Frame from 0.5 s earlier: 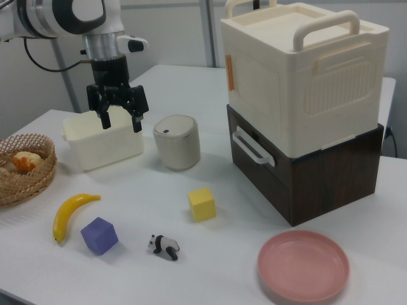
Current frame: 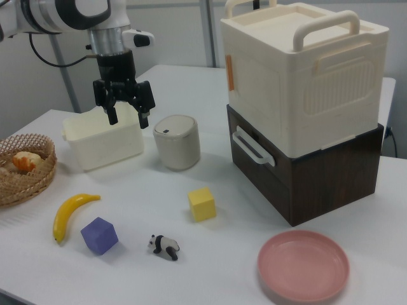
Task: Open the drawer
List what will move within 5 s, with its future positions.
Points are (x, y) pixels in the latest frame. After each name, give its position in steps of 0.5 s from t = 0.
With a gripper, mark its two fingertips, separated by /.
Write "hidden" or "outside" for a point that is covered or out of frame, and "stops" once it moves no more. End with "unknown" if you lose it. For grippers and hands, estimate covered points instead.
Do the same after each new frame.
gripper: (144, 127)/(116, 124) (143, 128)/(115, 125) (144, 128)/(116, 125) (145, 127)/(117, 124) (145, 127)/(117, 124) (151, 123)/(123, 120) (173, 122)/(146, 121) (209, 113)/(179, 124) (239, 116)/(214, 133) (246, 132)/(224, 148) (247, 148)/(236, 156)

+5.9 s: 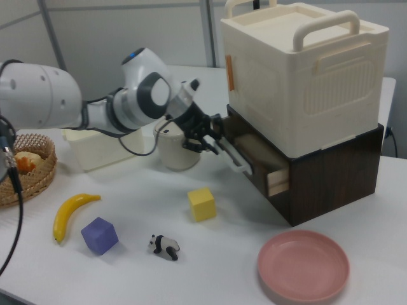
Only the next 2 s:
wooden drawer with white handle: (270, 146) (253, 154) (248, 156) stops
gripper: (224, 150)/(218, 154) (201, 156)/(196, 160) (199, 152)/(189, 158) (191, 128)/(178, 134) (127, 138)/(108, 139)

